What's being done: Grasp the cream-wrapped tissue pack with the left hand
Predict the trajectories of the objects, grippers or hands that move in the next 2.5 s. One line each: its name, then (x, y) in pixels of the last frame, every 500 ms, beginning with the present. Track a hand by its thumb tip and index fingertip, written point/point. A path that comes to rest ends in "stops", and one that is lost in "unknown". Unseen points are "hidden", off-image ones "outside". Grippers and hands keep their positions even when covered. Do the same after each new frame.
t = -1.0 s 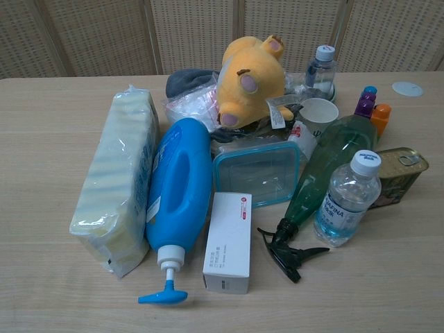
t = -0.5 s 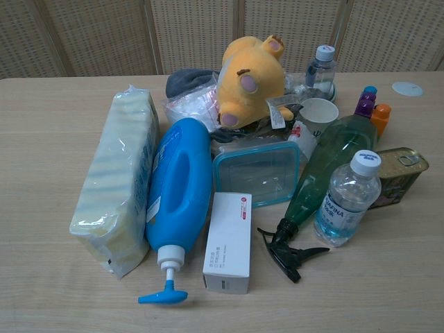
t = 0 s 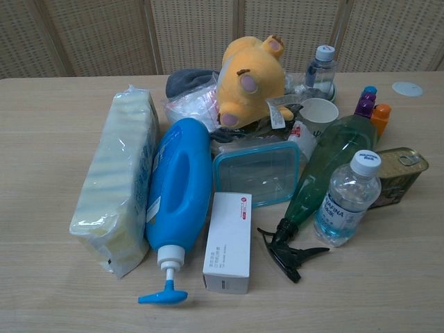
cream-wrapped tissue pack: (118, 184) (118, 184) (118, 184) (118, 184) (116, 182) (106, 173)
left robot hand: outside (0, 170)/(69, 109) (53, 188)/(132, 132) (85, 203)/(162, 154) (84, 210)/(155, 172) (83, 198)/(132, 166)

